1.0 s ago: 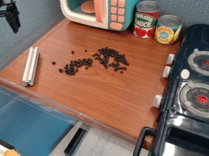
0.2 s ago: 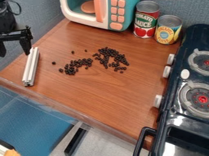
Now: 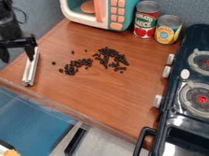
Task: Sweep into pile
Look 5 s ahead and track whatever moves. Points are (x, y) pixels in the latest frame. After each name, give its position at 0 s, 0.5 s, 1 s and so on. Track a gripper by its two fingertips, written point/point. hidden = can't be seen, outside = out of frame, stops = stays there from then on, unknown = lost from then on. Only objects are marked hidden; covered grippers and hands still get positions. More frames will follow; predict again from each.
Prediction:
silver aluminium bar: (31, 67) (31, 67) (31, 67) (31, 67) (29, 67) (30, 68) (42, 68) (57, 68) (70, 66) (83, 63) (97, 62)
dark coffee beans: (97, 61) (97, 61) (97, 61) (97, 61) (97, 61) (97, 61) (97, 61) (97, 61) (100, 61) (106, 60) (113, 60)
black robot gripper: (7, 63)/(32, 61) (11, 64)/(36, 62) (12, 65)/(37, 63) (18, 70)/(37, 69) (20, 70)/(35, 69) (24, 70)/(36, 69) (36, 71)/(49, 70) (51, 70)/(64, 69) (63, 68)/(76, 67) (76, 65)/(89, 64) (91, 64)/(103, 63)

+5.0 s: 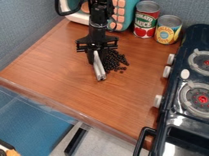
silver aluminium bar: (97, 62) (98, 53) (98, 45) (75, 35) (50, 38) (52, 48) (63, 54) (76, 57) (89, 60) (85, 57) (70, 50)
dark coffee beans: (113, 60) (115, 60) (117, 60) stops
black robot gripper: (91, 64)/(103, 63) (92, 57)/(104, 55) (92, 49)/(105, 48) (69, 39)/(81, 38) (44, 40)/(56, 41) (46, 47)/(56, 51) (58, 53)/(68, 57) (71, 57)/(81, 60) (84, 60)/(94, 63) (80, 58)/(91, 60) (65, 51)/(76, 53)

